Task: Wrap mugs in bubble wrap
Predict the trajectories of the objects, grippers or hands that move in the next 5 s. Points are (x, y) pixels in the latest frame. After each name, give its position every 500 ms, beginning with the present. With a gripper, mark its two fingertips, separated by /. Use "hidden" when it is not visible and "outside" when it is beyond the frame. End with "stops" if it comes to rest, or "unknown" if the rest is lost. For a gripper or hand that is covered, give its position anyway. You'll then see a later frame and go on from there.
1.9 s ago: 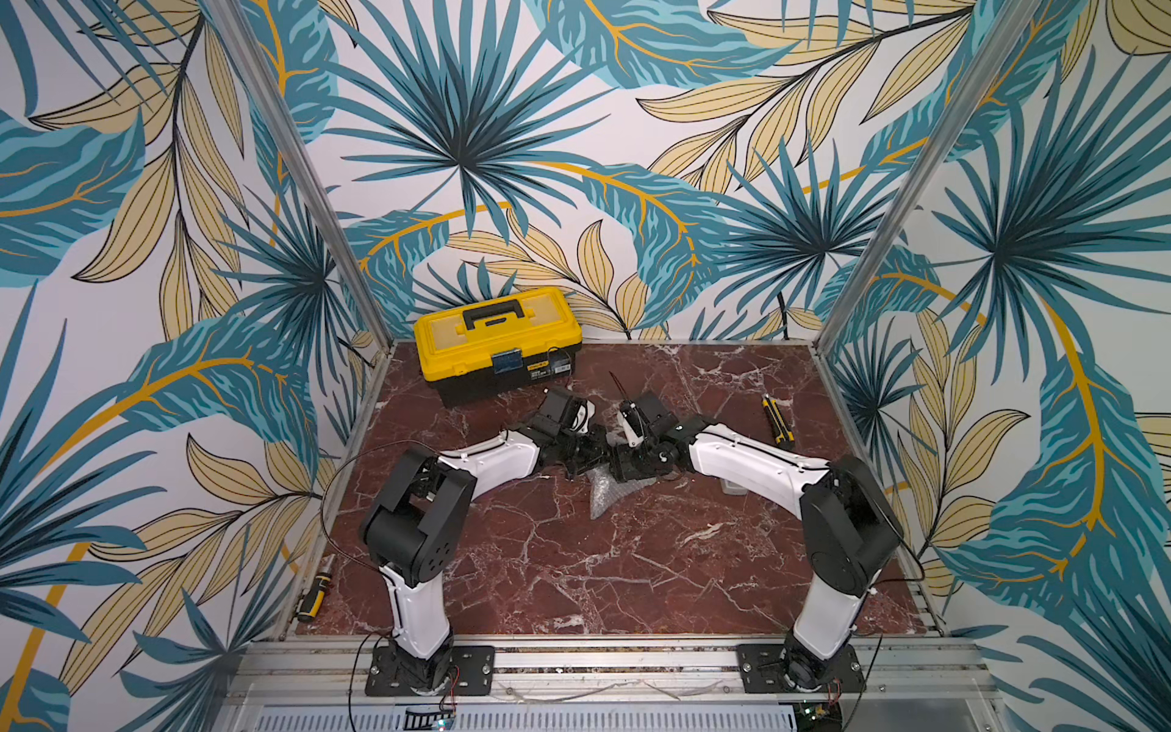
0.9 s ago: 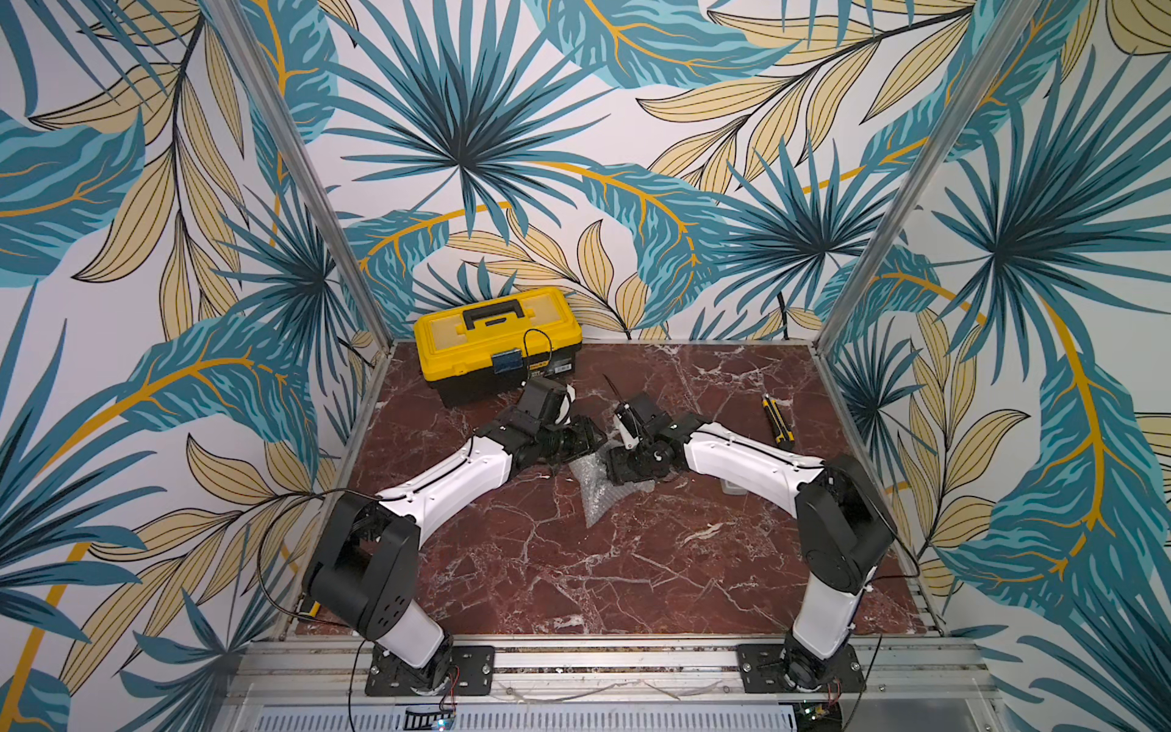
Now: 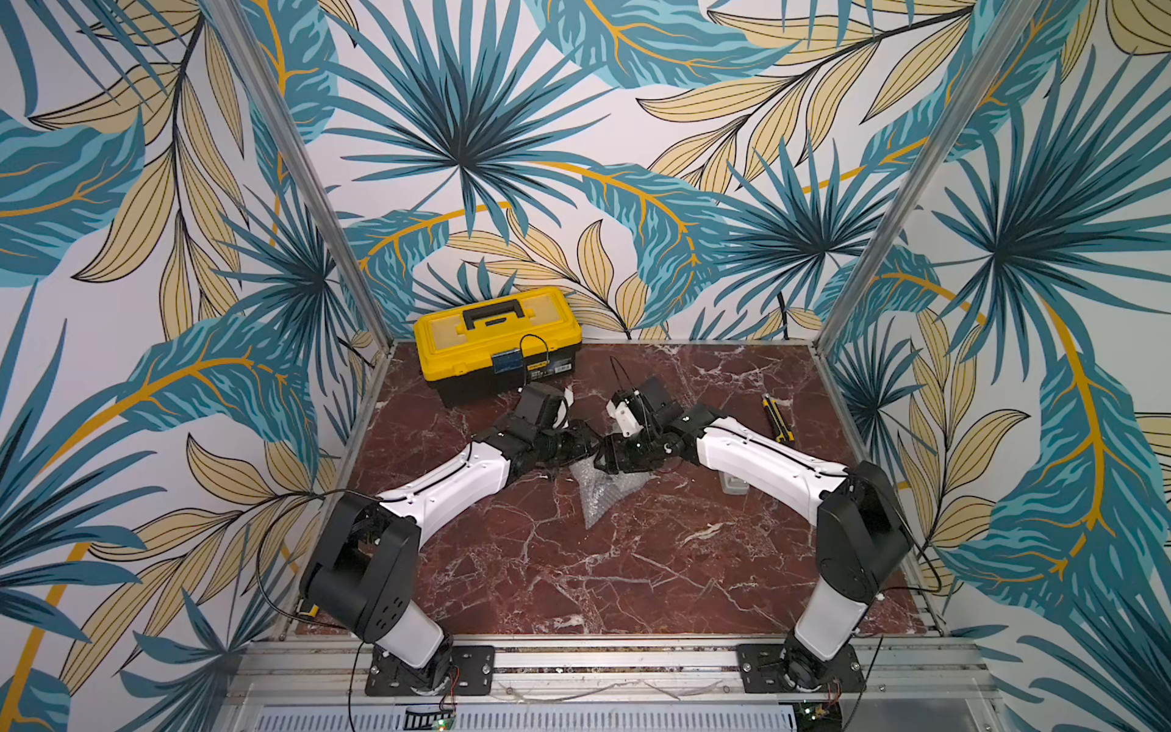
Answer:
mug in bubble wrap: (609, 476) (609, 476) (613, 476) (617, 476) (621, 476) (622, 476) (622, 474) (622, 474) (622, 474) (628, 474) (633, 476)
left gripper: (598, 452)/(600, 443) (600, 450)/(602, 441) (608, 456)/(609, 447) (615, 465)/(617, 454) (619, 468)/(621, 457) (619, 467)/(621, 456) (618, 465)/(620, 456) (619, 462)/(621, 453) (624, 458)/(626, 448) (628, 467)/(629, 458) (629, 470)/(631, 461)
right gripper: (597, 468)/(595, 459) (608, 467)/(606, 459) (611, 472)/(609, 461) (617, 468)/(615, 459) (623, 472)/(621, 461) (618, 469)/(616, 461) (621, 470)/(619, 463) (621, 471)/(619, 464) (624, 476)/(622, 467) (631, 476)/(629, 465) (624, 463)/(622, 456)

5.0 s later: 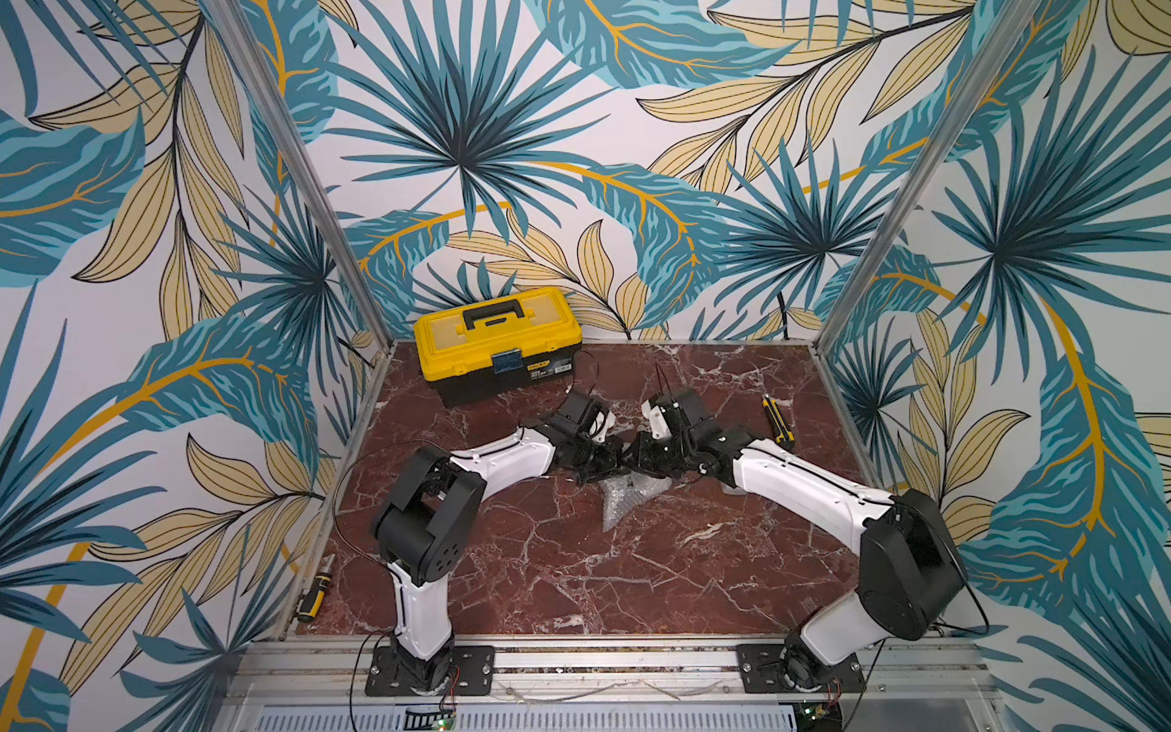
right gripper: (624, 463)/(622, 456) (644, 468)/(642, 459) (689, 461)/(688, 451) (724, 458)/(722, 450) (731, 457)/(730, 451) stops

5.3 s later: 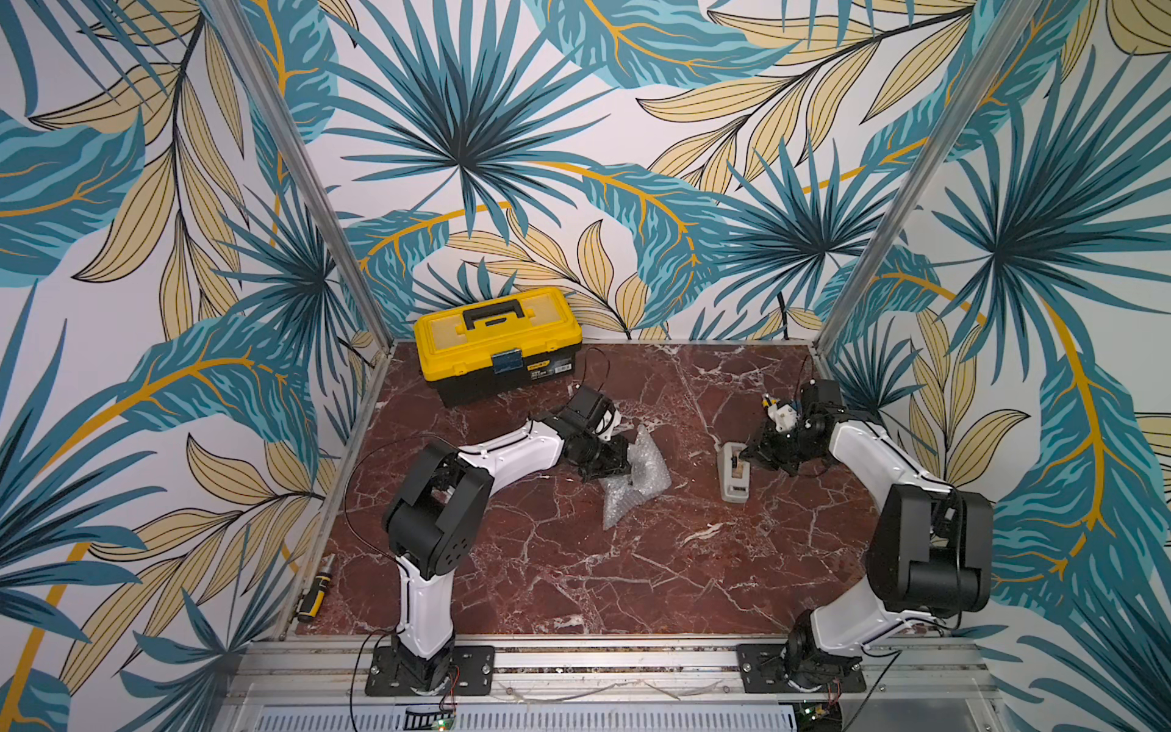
right gripper: (739, 456)/(739, 452) (742, 453)/(742, 449) (743, 462)/(743, 458) (741, 486)/(741, 481) (739, 508)/(739, 502) (734, 518)/(734, 513) (727, 514)/(727, 509) (691, 482)/(691, 476) (645, 465)/(645, 459) (633, 466)/(633, 461) (632, 465)/(631, 459)

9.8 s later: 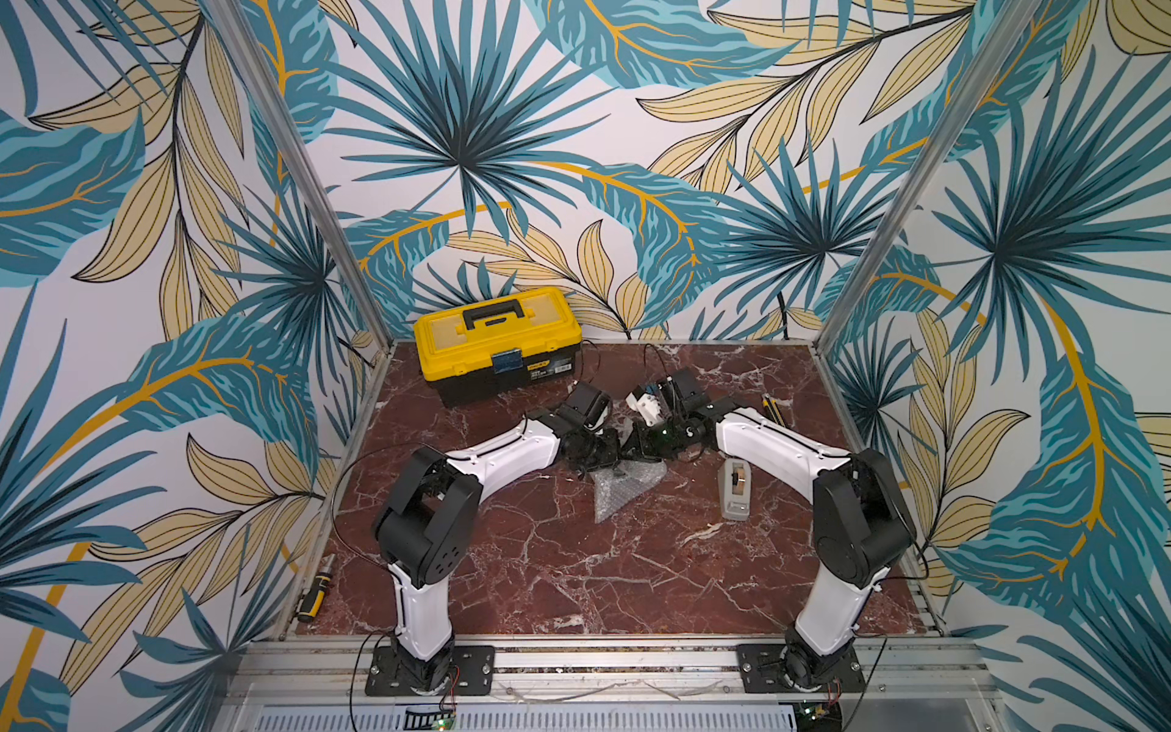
left gripper: (618, 465)/(622, 456) (633, 461)/(635, 448) (633, 454)/(637, 437) (635, 442)/(640, 425) (594, 437)/(596, 418) (565, 469)/(567, 452) (617, 463)/(619, 452) (629, 463)/(631, 454) stops

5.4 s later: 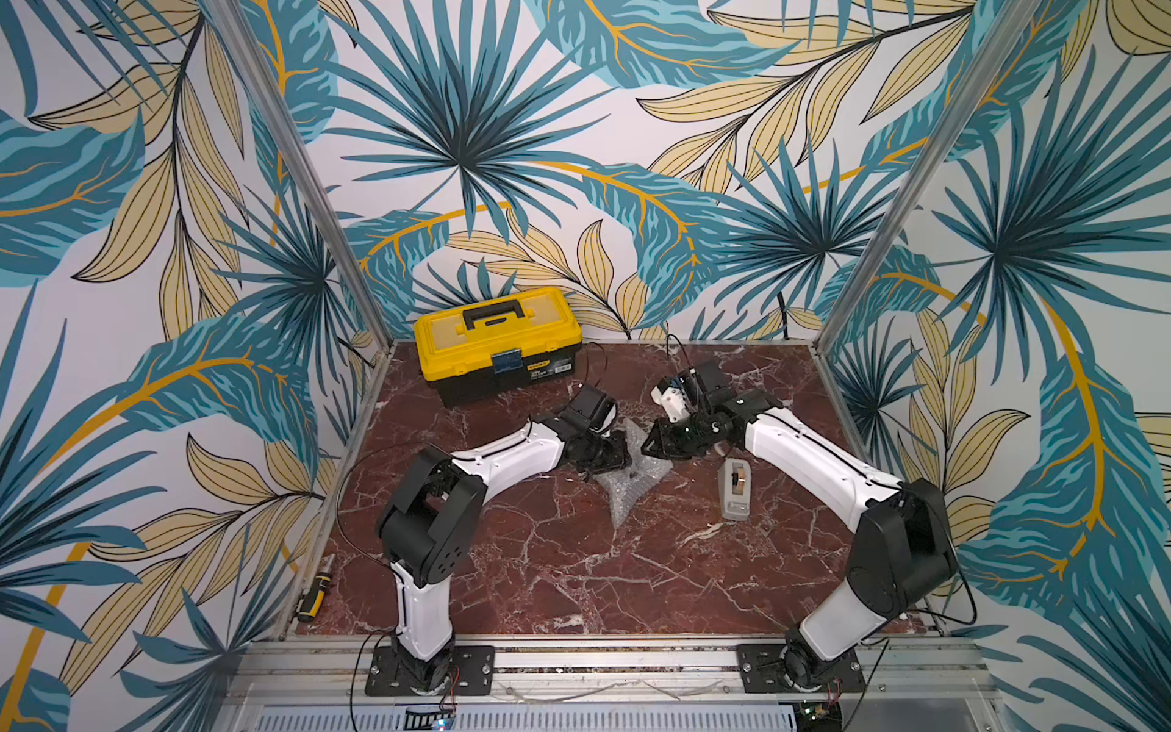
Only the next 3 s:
left gripper: (631, 463)/(631, 456) (625, 457)/(627, 443) (582, 459)/(583, 440) (530, 463)/(531, 438) (489, 465)/(489, 436) (481, 464)/(480, 436) (472, 459)/(468, 432)
right gripper: (642, 454)/(640, 448) (647, 454)/(645, 448) (675, 455)/(674, 443) (709, 456)/(709, 437) (736, 458)/(737, 432) (740, 467)/(744, 443) (741, 468)/(747, 443)

